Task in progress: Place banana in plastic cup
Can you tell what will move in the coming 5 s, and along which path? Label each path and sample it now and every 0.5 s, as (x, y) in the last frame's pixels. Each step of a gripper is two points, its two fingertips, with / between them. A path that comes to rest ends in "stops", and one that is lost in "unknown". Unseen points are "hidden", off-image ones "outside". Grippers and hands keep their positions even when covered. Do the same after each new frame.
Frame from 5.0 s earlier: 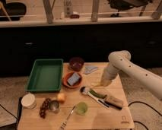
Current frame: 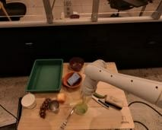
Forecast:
yellow banana: (80, 102) (79, 103) (79, 103) (78, 104) (78, 104) (77, 105) (77, 106) (77, 106) (76, 107) (76, 108) (75, 108)
robot's right gripper: (83, 102)/(82, 101) (82, 103)/(82, 102) (82, 103)/(81, 102) (81, 103)/(81, 102) (81, 104)/(80, 103) (81, 104)/(80, 103) (80, 104)/(80, 103) (80, 105)/(80, 104) (80, 105)/(79, 104) (80, 106)/(79, 105) (79, 107)/(78, 106)

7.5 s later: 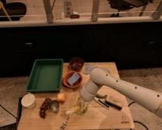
yellow banana: (75, 110) (75, 109) (74, 109) (78, 107) (81, 106) (82, 105) (81, 105) (80, 106) (79, 106) stops
robot's right gripper: (78, 110)/(77, 109) (78, 110)/(77, 109) (78, 109)/(77, 108) (81, 108)/(80, 107) (85, 107)/(84, 106) (85, 106)/(84, 105) (83, 106)/(83, 105) (85, 110)/(79, 103) (89, 114)/(76, 98) (90, 114)/(77, 98) (91, 113)/(77, 98)

